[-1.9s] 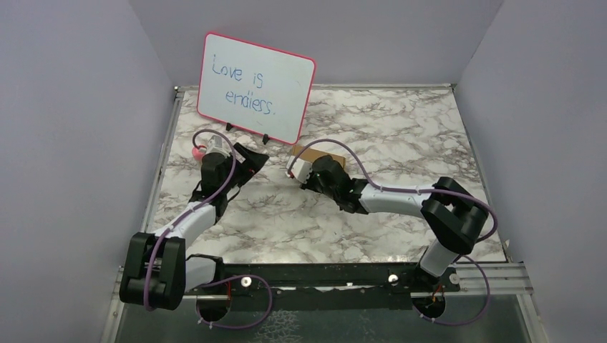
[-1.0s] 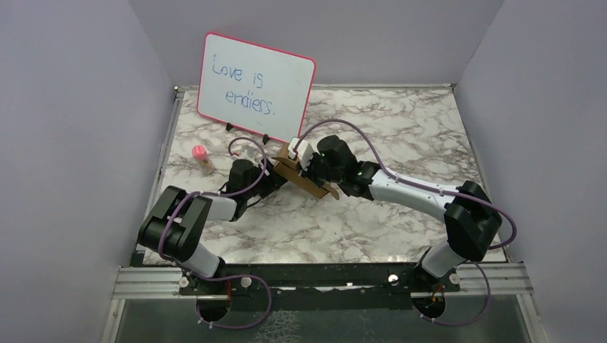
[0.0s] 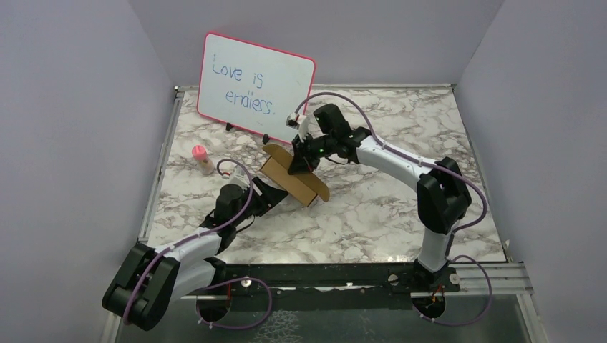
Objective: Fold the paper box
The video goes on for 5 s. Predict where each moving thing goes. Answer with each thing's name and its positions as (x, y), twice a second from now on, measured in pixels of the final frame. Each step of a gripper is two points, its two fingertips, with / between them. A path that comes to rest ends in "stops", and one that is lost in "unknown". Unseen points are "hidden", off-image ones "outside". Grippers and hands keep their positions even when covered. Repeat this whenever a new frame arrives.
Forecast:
robot's left gripper: (278, 198)/(287, 192) (280, 196)/(288, 190) (284, 194)/(293, 188) (297, 190)/(306, 185) (287, 183)/(301, 179) (251, 159)/(273, 158) (245, 153)/(266, 159) (251, 143)/(267, 157) (257, 142)/(265, 159) (263, 150)/(266, 164) (261, 132)/(263, 147)
robot's right gripper: (289, 173)/(289, 172) (289, 173)/(291, 170) (292, 170)/(295, 166) (290, 163)/(293, 159) (307, 159)/(314, 150) (328, 167)/(339, 159) (327, 171)/(337, 165) (326, 173)/(331, 169) stops

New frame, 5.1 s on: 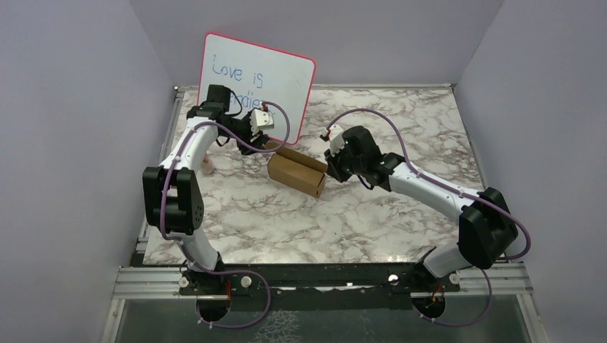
brown cardboard box: (298, 172) (298, 172) (298, 172) (301, 172) (303, 171) (305, 171) (309, 172) (312, 169) (315, 166) (321, 168) (320, 164)
robot's left gripper: (263, 134)/(265, 149) (270, 137)/(271, 148) (273, 144)/(273, 145) (271, 157)/(271, 157) (275, 157)/(275, 157) (279, 156)/(279, 156) (280, 161)/(280, 161) (280, 164)/(280, 164) (282, 167)/(282, 167) (295, 175)/(295, 175) (297, 176)/(297, 176)
robot's right gripper: (328, 172)/(329, 171) (328, 172)/(329, 171) (328, 171)/(329, 171) (331, 162)/(331, 162) (333, 160)/(333, 160) (335, 161)/(335, 161) (334, 166)/(338, 165) (335, 160)/(348, 155) (335, 191)/(344, 186) (322, 181)/(330, 176) (317, 178)/(325, 171)

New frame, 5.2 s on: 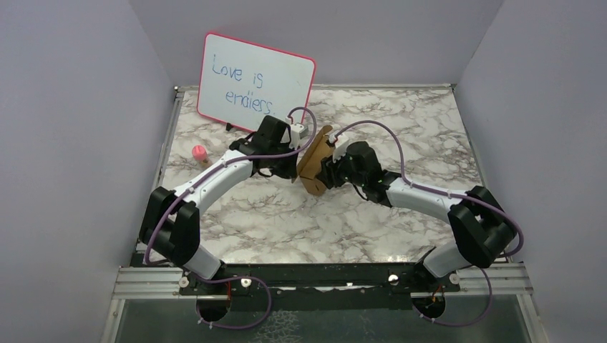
robot's left gripper: (296, 175)/(296, 175) (296, 164)/(297, 165) (290, 159)/(294, 162) (261, 145)/(273, 148) (271, 156)/(283, 158) (277, 160)/(291, 163) (279, 163)/(293, 167) (282, 161)/(294, 165) (282, 165)/(293, 168) (289, 164)/(291, 164) (292, 164)/(293, 164)
robot's right gripper: (317, 176)/(326, 169) (312, 180)/(320, 174) (309, 177)/(318, 171) (331, 136)/(348, 124) (341, 133)/(351, 118) (336, 137)/(341, 127) (338, 141)/(340, 137) (342, 144)/(343, 140) (344, 143)/(346, 139) (347, 143)/(347, 142) (344, 145)/(344, 144)

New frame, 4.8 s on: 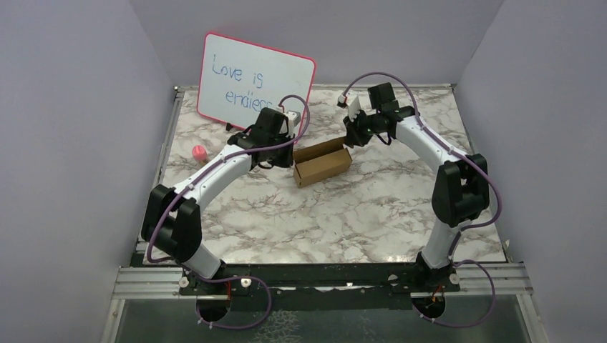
brown cardboard box: (322, 162) (321, 164) (320, 166) (319, 169) (318, 171) (317, 172) (317, 172) (316, 173) stops
robot's left gripper: (292, 163)/(293, 163) (292, 164)/(293, 164) (292, 164)/(293, 164) (292, 164)/(293, 164) (274, 154)/(285, 154) (274, 126)/(283, 126) (298, 136)/(305, 137) (308, 153)/(313, 154) (309, 165)/(314, 166) (305, 163)/(311, 164) (283, 143)/(290, 142)
robot's right gripper: (346, 143)/(346, 142) (342, 144)/(343, 144) (340, 145)/(341, 145) (340, 148)/(341, 147) (337, 147)/(348, 143) (345, 177)/(354, 174) (334, 201)/(339, 198) (326, 192)/(330, 191) (317, 175)/(321, 174) stops

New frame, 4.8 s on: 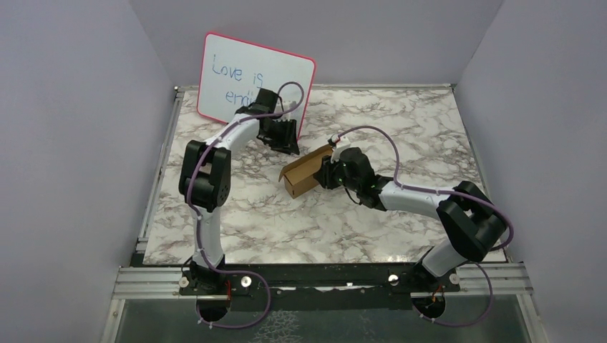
robot's left gripper: (292, 153)/(299, 153) (280, 142)/(288, 142) (280, 143)/(289, 143) (271, 150)/(281, 151) (275, 173)/(285, 174) (279, 175)/(289, 176) (277, 178)/(287, 179) (273, 177)/(283, 178) (276, 177)/(284, 178) (282, 176)/(284, 176) (284, 175)/(286, 175)
robot's right gripper: (315, 175)/(319, 173) (324, 166)/(331, 162) (343, 146)/(355, 140) (338, 150)/(347, 141) (336, 149)/(342, 141) (337, 151)/(339, 148) (337, 150)/(338, 148) (336, 150)/(338, 147) (336, 150)/(338, 147) (336, 150)/(336, 150) (334, 153)/(334, 153)

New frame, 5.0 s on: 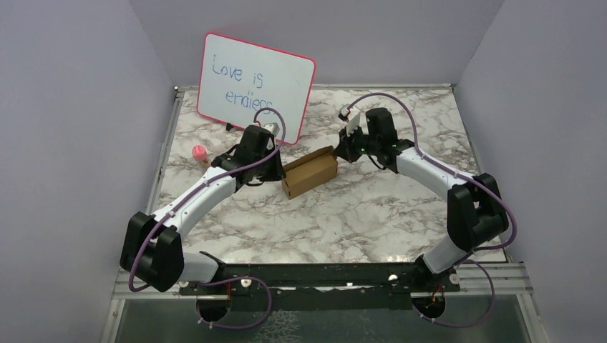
robot's left gripper: (284, 175)/(286, 175) (284, 178)/(285, 178) (284, 178)/(286, 178) (284, 180)/(286, 180) (277, 179)/(288, 179) (262, 172)/(280, 165) (270, 171)/(282, 161) (277, 178)/(284, 170) (280, 179)/(284, 175) stops
robot's right gripper: (334, 153)/(334, 153) (332, 152)/(332, 152) (334, 157)/(334, 157) (335, 163)/(335, 163) (335, 164)/(339, 162) (333, 157)/(347, 155) (329, 157)/(342, 159) (328, 160)/(339, 161) (327, 163)/(335, 164) (328, 164)/(336, 164) (332, 166)/(338, 166)

